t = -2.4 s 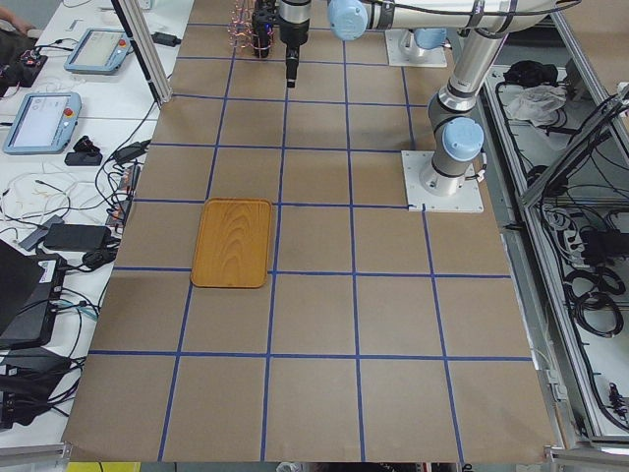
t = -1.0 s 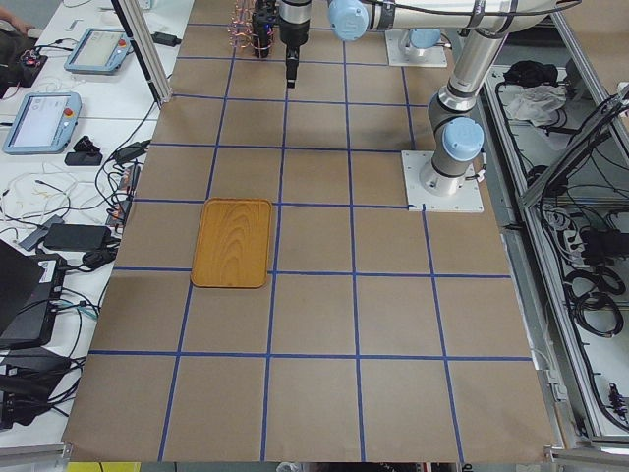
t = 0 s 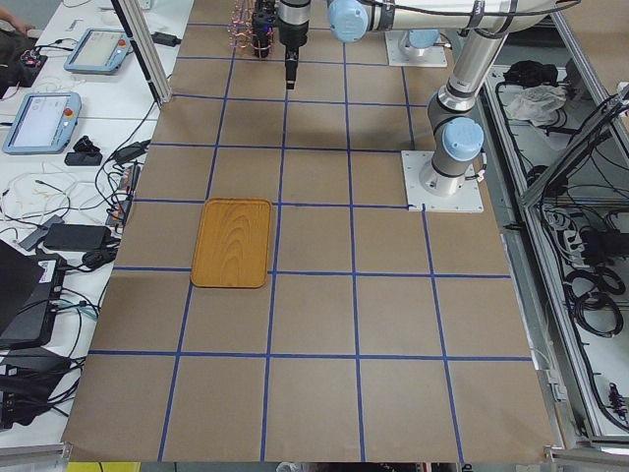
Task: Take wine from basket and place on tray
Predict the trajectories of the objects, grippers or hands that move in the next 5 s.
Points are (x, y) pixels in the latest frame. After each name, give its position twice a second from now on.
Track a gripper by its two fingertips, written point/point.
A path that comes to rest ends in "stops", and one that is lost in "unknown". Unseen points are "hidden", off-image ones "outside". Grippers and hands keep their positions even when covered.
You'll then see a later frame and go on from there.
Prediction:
robot's right gripper: outside outside outside outside outside outside (295, 19)/(297, 14) (296, 43)/(299, 37) (294, 54)/(296, 49) stops

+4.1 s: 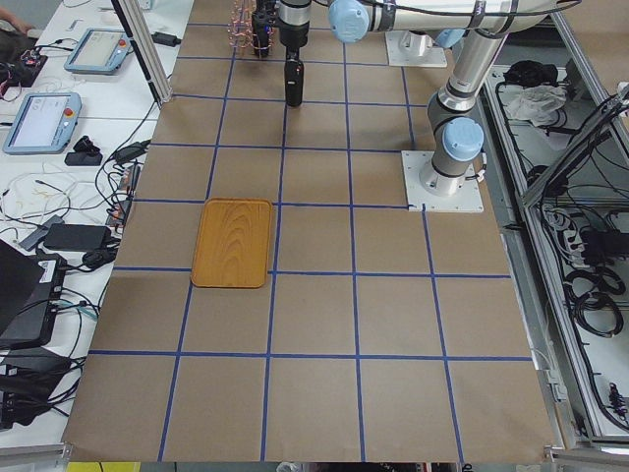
robot's left gripper: (291, 90)/(292, 71) (291, 90)/(291, 71) (290, 90)/(291, 70) (291, 93)/(291, 73) (291, 95)/(290, 76) (290, 96)/(290, 77) (288, 90)/(288, 70) (288, 68)/(290, 50) (291, 58)/(293, 40) (292, 62)/(295, 47) (293, 63)/(295, 52)
robot's right gripper: (294, 55)/(297, 50) (297, 58)/(299, 52) (295, 58)/(298, 53) (294, 60)/(297, 55) (293, 59)/(297, 51) (295, 39)/(301, 26) (300, 5)/outside outside outside stops

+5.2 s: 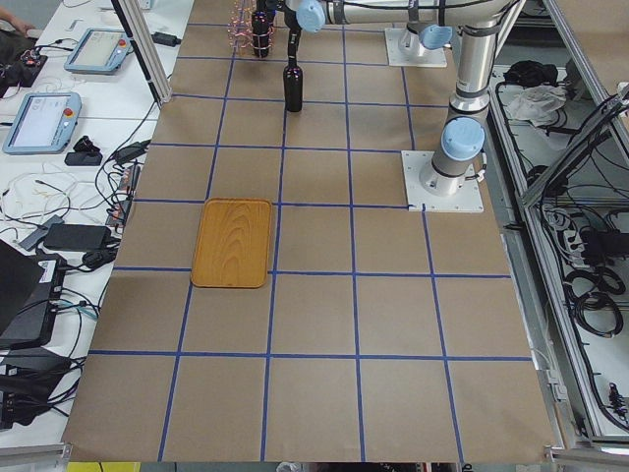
dark wine bottle: (294, 85) (292, 82) (278, 89) (258, 107) (247, 149) (236, 190) (229, 209) (227, 216) (228, 221) stops
robot's left gripper: (292, 63)/(294, 53) (292, 62)/(293, 56) (280, 61)/(282, 55) (252, 81)/(255, 74) (237, 138)/(240, 130) (228, 176)/(232, 167) (222, 189)/(225, 180) (220, 198)/(224, 188) (221, 201)/(225, 191) (221, 203)/(228, 186) (242, 170)/(248, 144)

